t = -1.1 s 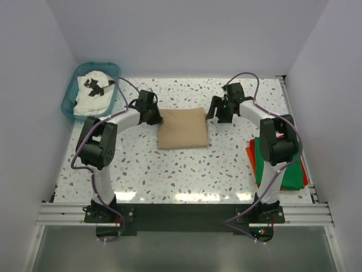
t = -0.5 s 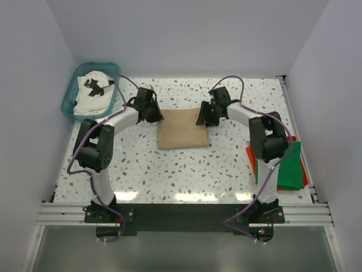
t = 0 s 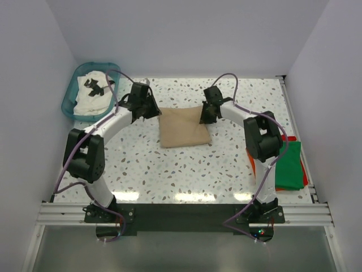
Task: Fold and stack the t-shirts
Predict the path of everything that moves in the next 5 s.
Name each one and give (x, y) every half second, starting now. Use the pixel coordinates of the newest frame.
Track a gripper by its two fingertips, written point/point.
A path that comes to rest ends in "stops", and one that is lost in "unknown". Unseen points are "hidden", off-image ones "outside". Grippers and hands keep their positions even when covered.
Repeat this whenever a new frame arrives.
folded tan t-shirt: (184, 127) (214, 121) (238, 121) (256, 120) (270, 122) (280, 126) (280, 131) (279, 158) stops
robot's left gripper: (160, 114)/(161, 113) (160, 110)/(161, 109) (162, 110)/(163, 110) (163, 111)/(164, 111) (164, 110)/(165, 110) (164, 111)/(164, 111) (164, 113)/(165, 112) (167, 122)/(168, 122) (165, 119)/(166, 119) (155, 121)/(157, 121) (146, 131)/(148, 131)
robot's right gripper: (203, 123)/(203, 123) (236, 125)/(236, 125) (258, 118)/(258, 118) (276, 116)/(276, 116) (288, 111)/(288, 111) (298, 109)/(298, 110) (302, 118)/(302, 118) (288, 140)/(304, 160) (261, 131)/(278, 146) (209, 132)/(230, 136) (201, 133)/(221, 134)

